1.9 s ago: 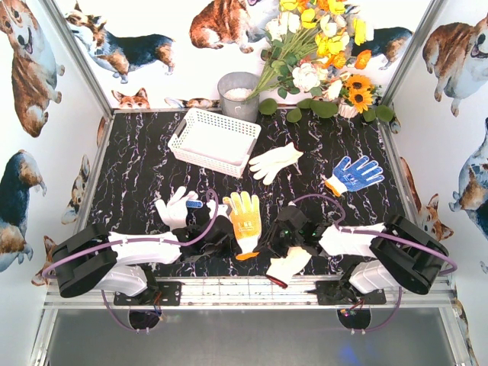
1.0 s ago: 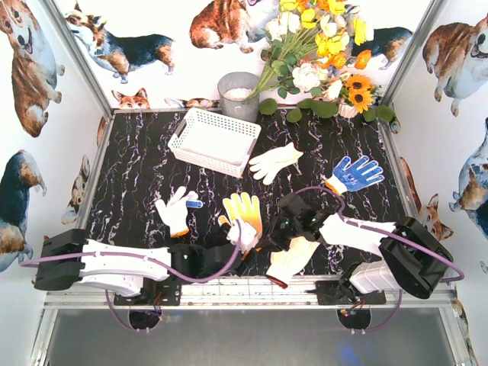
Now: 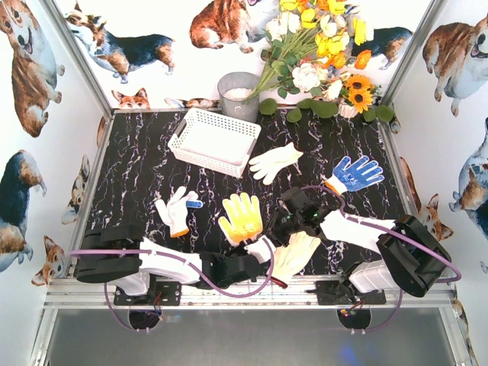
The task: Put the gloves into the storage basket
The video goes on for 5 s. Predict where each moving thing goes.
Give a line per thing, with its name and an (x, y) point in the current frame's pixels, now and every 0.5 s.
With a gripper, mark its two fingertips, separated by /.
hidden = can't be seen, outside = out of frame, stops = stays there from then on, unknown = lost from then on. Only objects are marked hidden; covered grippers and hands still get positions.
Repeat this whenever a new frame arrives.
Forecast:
yellow and white glove: (244, 223) (245, 224) (246, 225) (247, 227) (248, 229) (249, 230) (253, 232) (258, 235) (261, 230) (258, 221) (256, 217)
left gripper: (249, 244)/(242, 242) (246, 239)/(238, 237) (246, 239)/(237, 236) (246, 238)/(238, 236) (247, 237)/(237, 236) (248, 236)/(237, 236) (243, 243)/(239, 227) (239, 250)/(241, 218) (231, 243)/(231, 215) (242, 228)/(237, 219) (243, 219)/(239, 213)
right gripper: (261, 238)/(269, 245) (256, 223)/(272, 239) (259, 224)/(273, 241) (257, 226)/(272, 242) (253, 226)/(265, 238) (249, 226)/(258, 235) (249, 229)/(254, 234) (249, 232)/(251, 234) (251, 228)/(253, 230) (248, 219)/(250, 221) (245, 213)/(246, 216)

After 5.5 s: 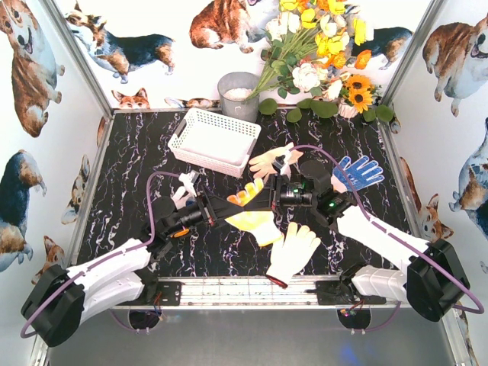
yellow and white glove: (254, 213) (243, 214) (239, 211) (235, 204) (229, 190) (227, 173) (229, 159) (232, 154) (237, 157) (234, 168) (224, 182)
white perforated storage basket: (214, 142) (214, 142) (214, 142) (214, 142) (214, 142) (214, 142) (214, 142) (214, 142) (216, 143) (221, 148) (223, 161)
left gripper: (243, 210)/(242, 207) (243, 205)/(242, 202) (234, 193)/(233, 191) (232, 189)/(230, 187) (228, 182)/(227, 179) (227, 168)/(225, 165) (228, 154)/(226, 151) (229, 147)/(228, 144) (224, 148)/(224, 143) (210, 152)/(213, 142) (199, 165)/(204, 152)
right gripper: (242, 208)/(243, 210) (231, 210)/(233, 213) (230, 212)/(231, 214) (228, 209)/(230, 211) (225, 197)/(227, 199) (224, 180)/(226, 183) (226, 165)/(229, 167) (228, 154)/(230, 155) (232, 150)/(234, 152) (230, 164)/(232, 165) (222, 179)/(225, 180)

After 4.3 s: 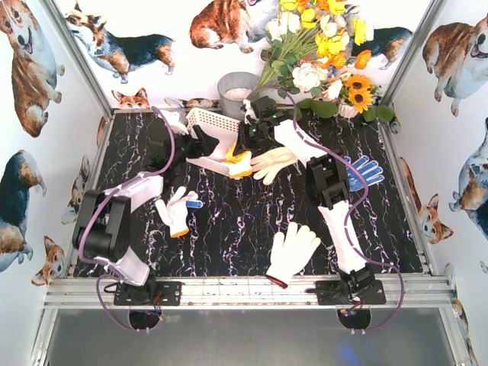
yellow and white glove: (239, 160) (224, 183) (224, 180) (223, 176) (223, 174) stops
white perforated storage basket: (219, 143) (224, 158) (221, 166) (220, 170) (221, 169) stops
left gripper: (216, 147)/(218, 140) (200, 160)/(204, 146) (199, 174)/(204, 162) (198, 180)/(204, 169) (198, 180)/(204, 169) (197, 179)/(203, 169) (195, 180)/(200, 169) (193, 183)/(197, 170) (191, 186)/(194, 172) stops
right gripper: (233, 154)/(235, 156) (225, 181)/(228, 183) (217, 174)/(220, 175) (212, 169)/(214, 170) (216, 169)/(218, 170) (220, 170)/(224, 172) (222, 173)/(228, 173) (224, 177)/(235, 177) (227, 181)/(241, 180) (226, 178)/(243, 177) (230, 175)/(246, 174)

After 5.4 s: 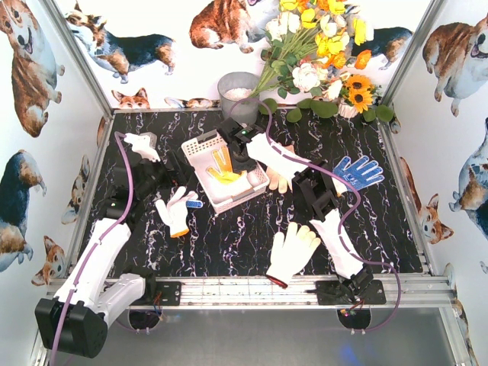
white glove with red cuff: (292, 254) (292, 254) (292, 254) (292, 254) (292, 254) (292, 254) (292, 254) (280, 251) (264, 249) (259, 249) (259, 249)
left gripper: (188, 183)/(191, 169) (186, 184)/(189, 169) (185, 186)/(187, 171) (185, 187)/(187, 172) (178, 197)/(180, 182) (170, 200)/(173, 184) (165, 197)/(166, 180) (163, 199)/(163, 182) (171, 203)/(172, 186) (196, 219)/(199, 201) (244, 253)/(246, 227)
right gripper: (234, 172)/(249, 172) (231, 170)/(247, 169) (231, 166)/(246, 164) (234, 170)/(247, 169) (229, 172)/(246, 170) (246, 191)/(267, 190) (277, 227)/(300, 228) (269, 237)/(292, 238) (255, 235)/(274, 235) (255, 231)/(272, 230) (273, 236)/(289, 238)

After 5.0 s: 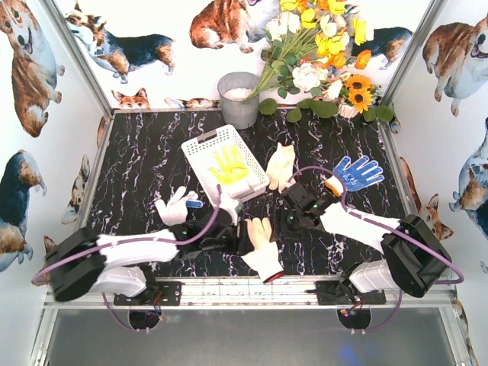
white glove with red cuff: (259, 249) (257, 246) (251, 242) stops
white glove with dark cuff: (281, 168) (281, 168) (281, 168) (281, 168) (281, 168) (281, 168) (279, 168) (291, 171) (276, 197) (262, 218) (251, 207)
left gripper: (246, 255)/(249, 229) (244, 248)/(248, 235) (239, 244)/(245, 229) (239, 237)/(244, 226) (215, 213)/(218, 200) (190, 189)/(191, 173) (181, 179)/(181, 162) (186, 182)/(186, 165) (218, 191)/(217, 181) (249, 203)/(248, 198) (251, 202)/(250, 198)
right gripper: (274, 236)/(290, 239) (268, 239)/(283, 239) (266, 238)/(280, 238) (272, 229)/(286, 231) (278, 201)/(291, 204) (284, 173)/(295, 176) (285, 162)/(293, 165) (292, 161)/(296, 164) (278, 188)/(280, 190) (263, 210)/(264, 213) (263, 207)/(266, 211)

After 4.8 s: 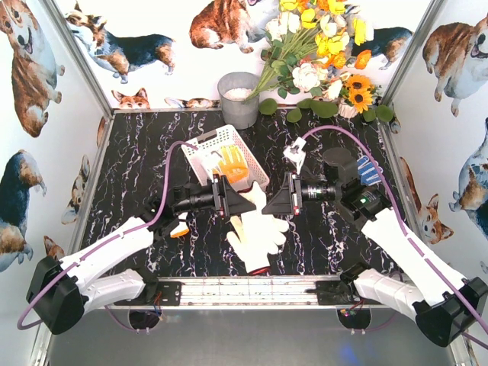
white glove with dark cuff: (262, 217) (239, 196) (238, 193) (239, 191) (240, 190) (244, 196) (249, 211) (252, 217) (251, 218) (246, 221) (249, 227)
left gripper: (256, 209)/(255, 205) (245, 194)/(244, 190) (239, 182)/(238, 179) (239, 177)/(237, 174) (238, 173)/(237, 170) (237, 178)/(236, 175) (238, 188)/(237, 185) (238, 197)/(237, 195) (238, 206)/(237, 203) (238, 215)/(237, 211) (241, 221)/(240, 218)
right gripper: (262, 210)/(262, 213) (264, 202)/(270, 208) (260, 196)/(266, 207) (242, 193)/(245, 210) (231, 191)/(233, 209) (236, 195)/(239, 206) (244, 203)/(245, 209) (248, 209)/(248, 212) (249, 212)/(250, 214) (249, 214)/(250, 216) (244, 217)/(246, 219)

